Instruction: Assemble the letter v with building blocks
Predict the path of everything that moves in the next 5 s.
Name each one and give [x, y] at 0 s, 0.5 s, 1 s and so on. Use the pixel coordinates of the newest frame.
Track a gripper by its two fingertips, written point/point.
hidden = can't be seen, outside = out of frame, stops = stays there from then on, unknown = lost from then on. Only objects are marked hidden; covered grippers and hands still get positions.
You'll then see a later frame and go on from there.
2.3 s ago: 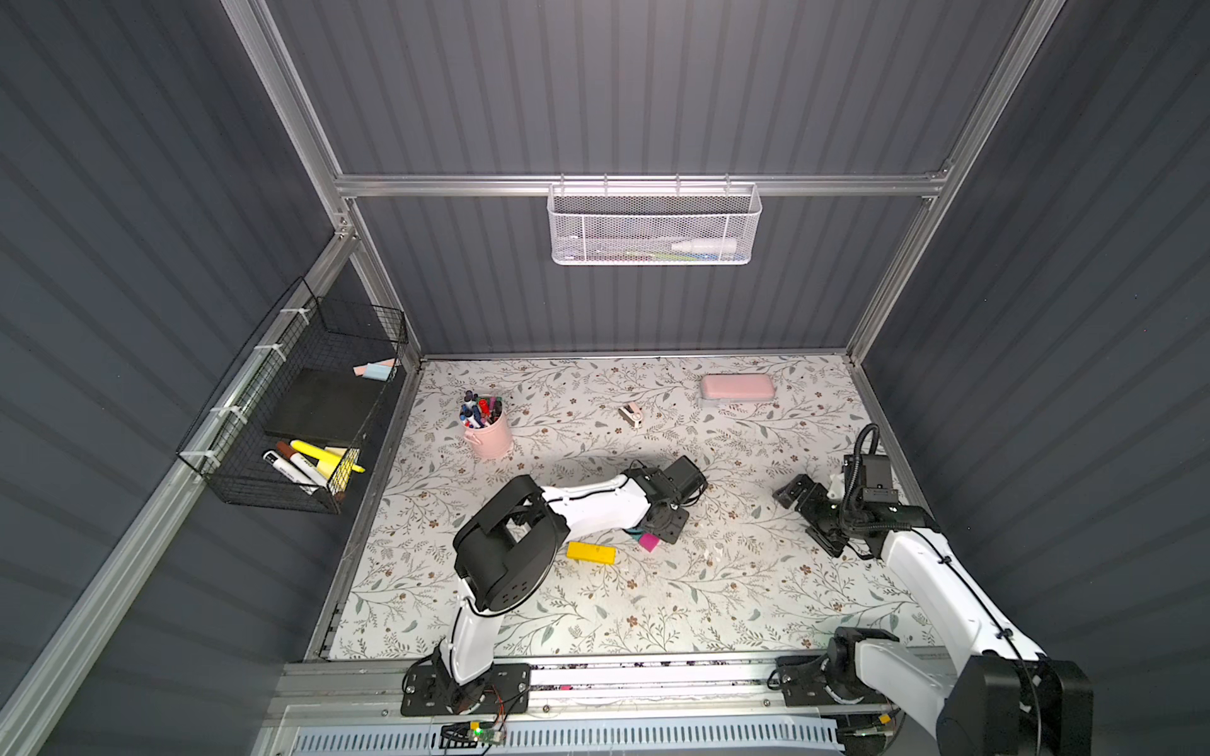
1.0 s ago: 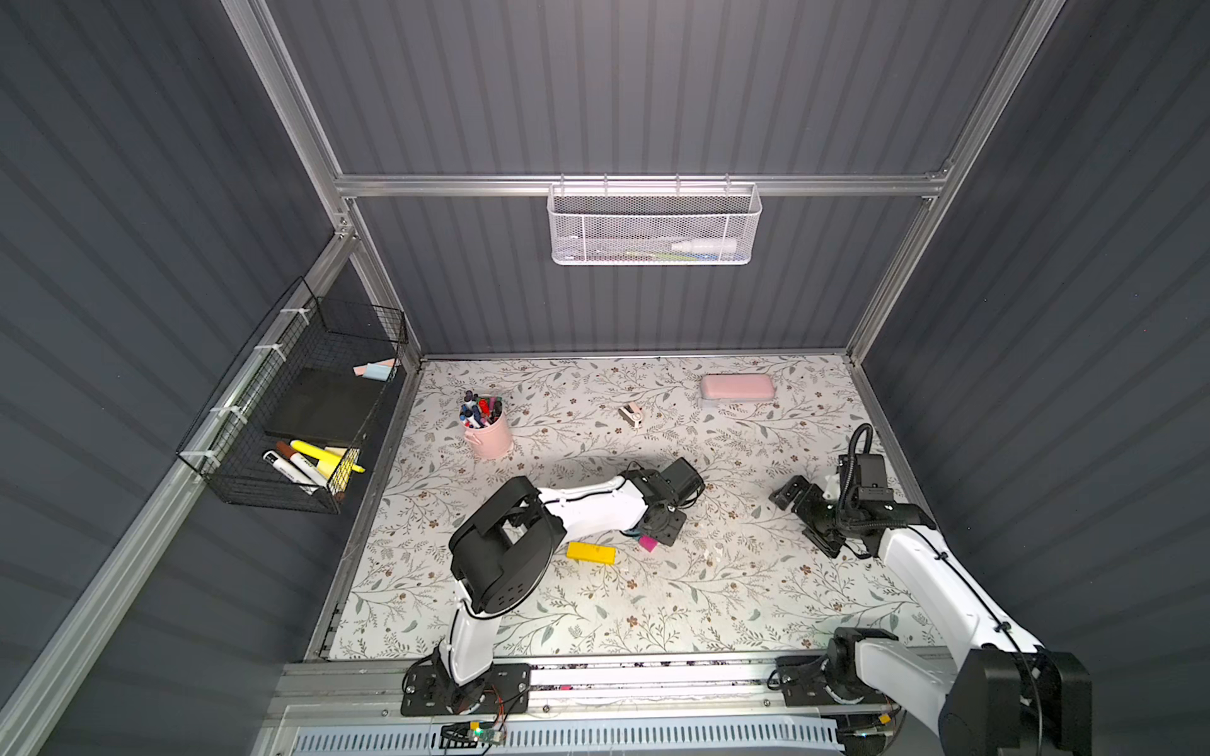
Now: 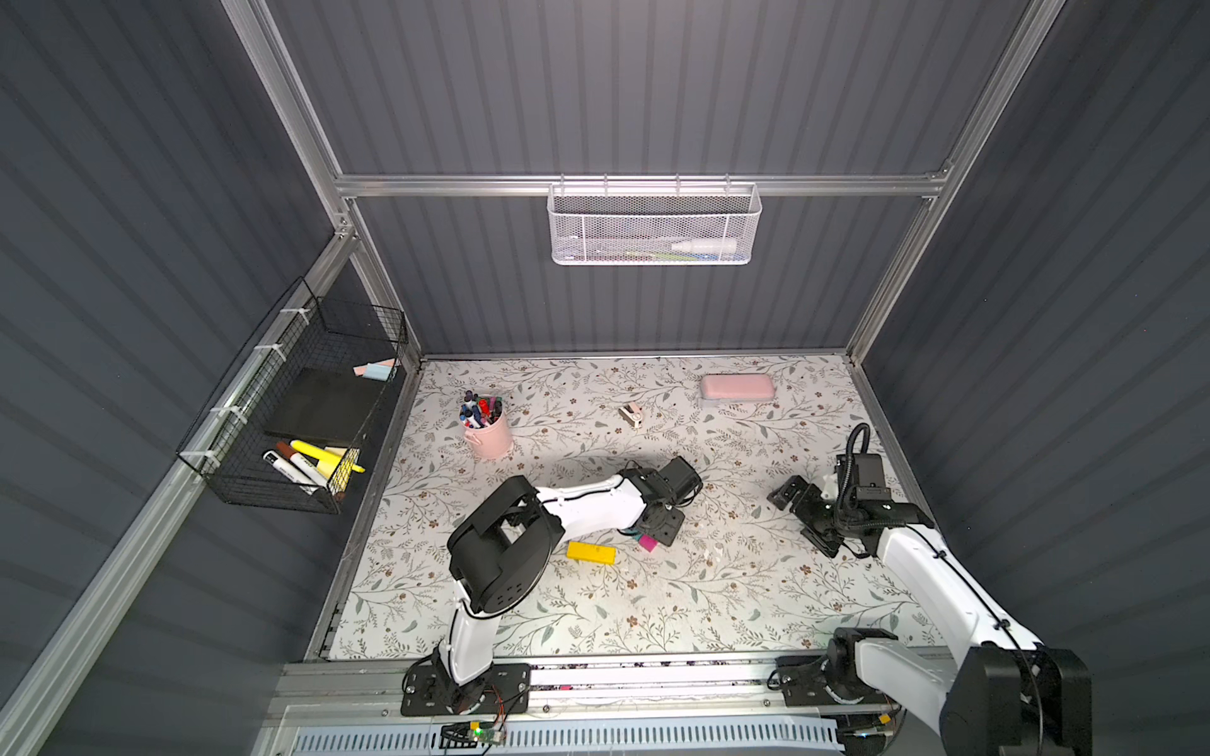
robot's left gripper: [647, 514]/[672, 529] [651, 480]/[690, 504] [513, 391]/[563, 386] [484, 422]/[531, 409] [486, 424]/[532, 411] [487, 424]/[534, 411] [489, 424]/[535, 411] [489, 424]/[535, 411] [490, 424]/[536, 411] [482, 425]/[527, 410] [459, 436]/[502, 415]
robot's right gripper: [770, 498]/[802, 531] [755, 491]/[793, 518] [668, 488]/[710, 481] [639, 507]/[675, 504] [634, 507]/[671, 505] [634, 509]/[671, 507] [633, 508]/[669, 507] [632, 509]/[669, 508] [633, 508]/[669, 507] [627, 487]/[665, 465] [597, 554]/[620, 510]

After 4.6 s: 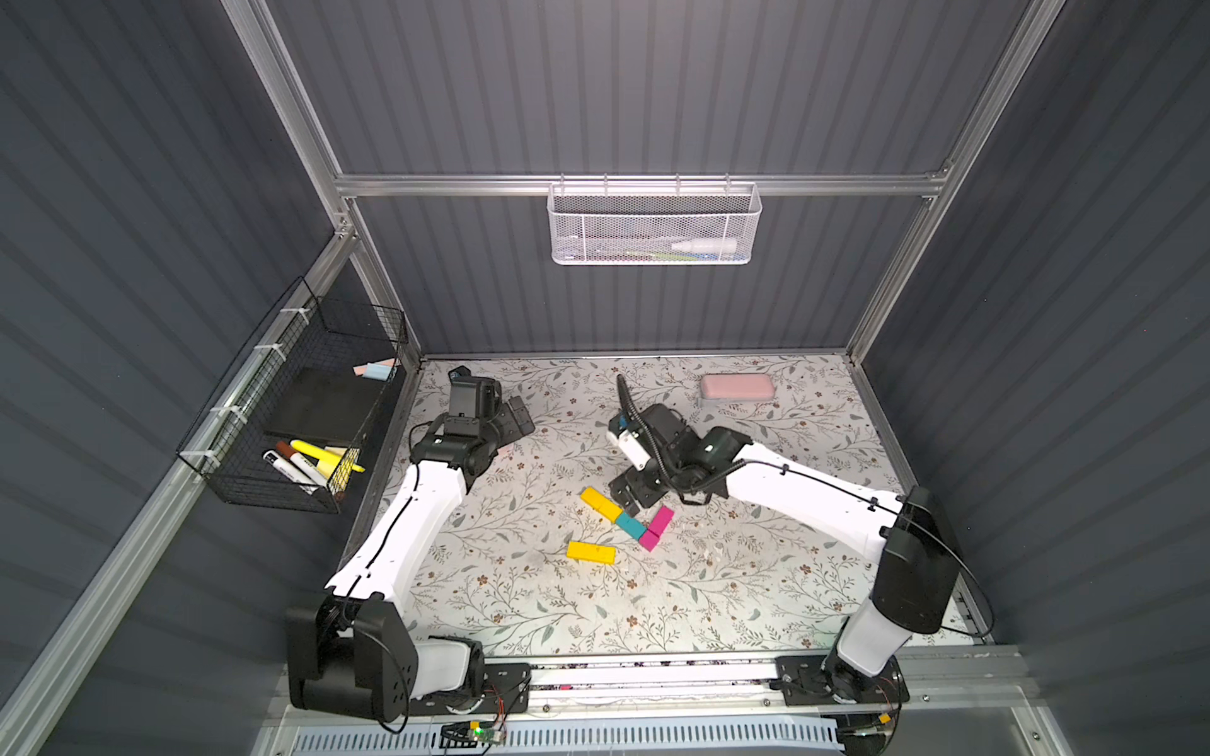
yellow block: [592, 554] [592, 554] [592, 554] [590, 554] [589, 552] [588, 550] [593, 506] [673, 483] [686, 488] stops
robot's left gripper: [476, 425]/[522, 409] [459, 437]/[502, 415] [456, 438]/[498, 415] [453, 438]/[495, 415] [453, 439]/[495, 415] [454, 439]/[495, 416] [456, 435]/[498, 412] [470, 418]/[510, 398] stops
robot's right gripper: [613, 497]/[650, 468] [596, 556]/[617, 511] [585, 571]/[603, 529] [585, 578]/[601, 541] [587, 573]/[599, 547] [587, 564]/[594, 551] [590, 516]/[601, 505] [670, 479]/[684, 479] [679, 492]/[692, 495] stops

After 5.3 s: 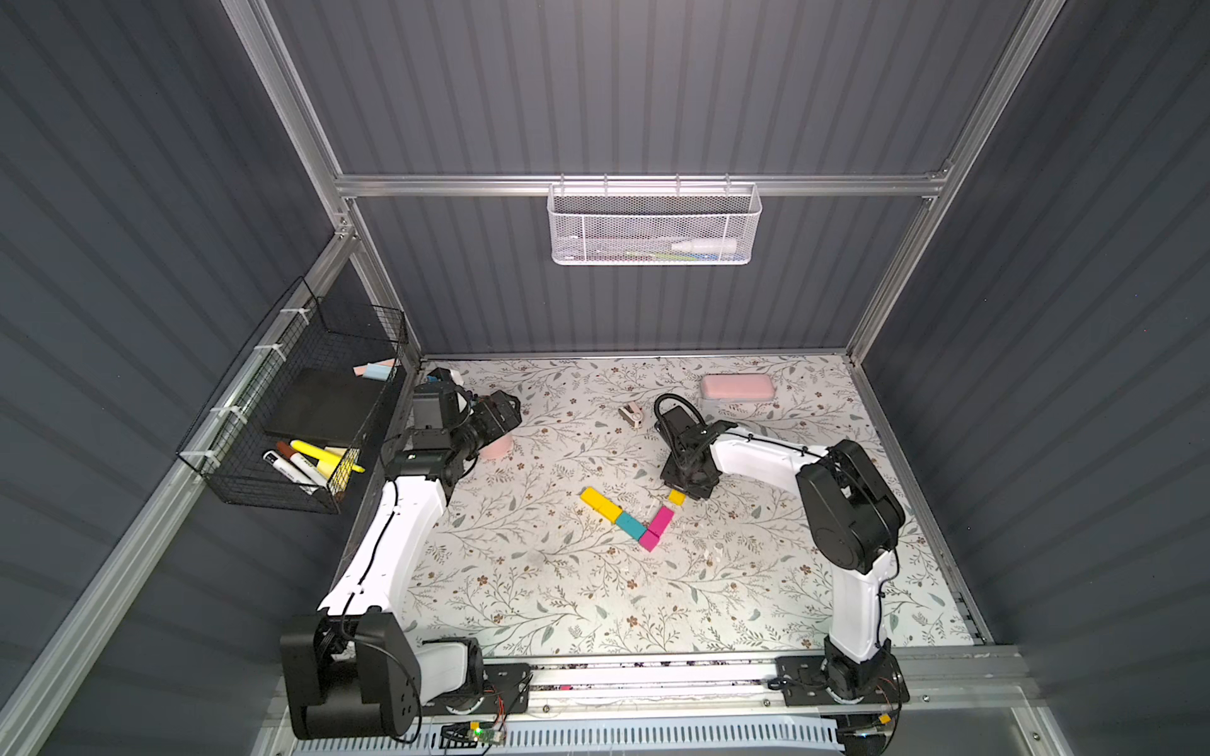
robot's right gripper: [673, 485]/[686, 491] [669, 484]/[694, 496] [663, 452]/[705, 461] [656, 457]/[696, 462] [652, 460]/[691, 465] [649, 460]/[688, 466] stops

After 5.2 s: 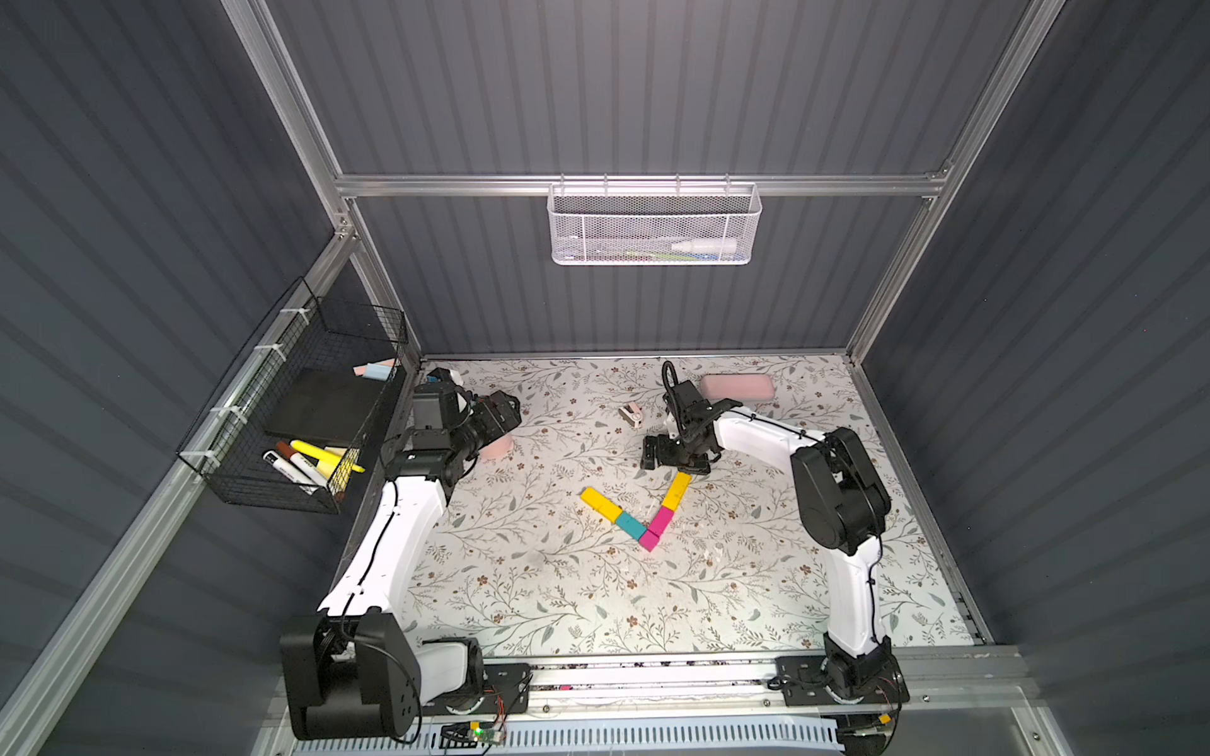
robot's left gripper: [478, 418]/[516, 400] [478, 418]/[516, 400] [477, 418]/[516, 400] [478, 418]/[516, 400] [478, 419]/[516, 400] [478, 419]/[516, 400] [468, 415]/[508, 397] [453, 434]/[494, 416] [439, 445]/[484, 429] [451, 446]/[498, 437] [472, 471]/[518, 468]
robot's right gripper: [640, 467]/[679, 471] [640, 467]/[679, 472] [640, 467]/[679, 472] [640, 468]/[679, 472] [641, 471]/[680, 475] [653, 474]/[694, 477] [709, 418]/[753, 419] [768, 437]/[812, 449] [799, 446]/[843, 462] [783, 455]/[826, 463] [783, 448]/[826, 455]

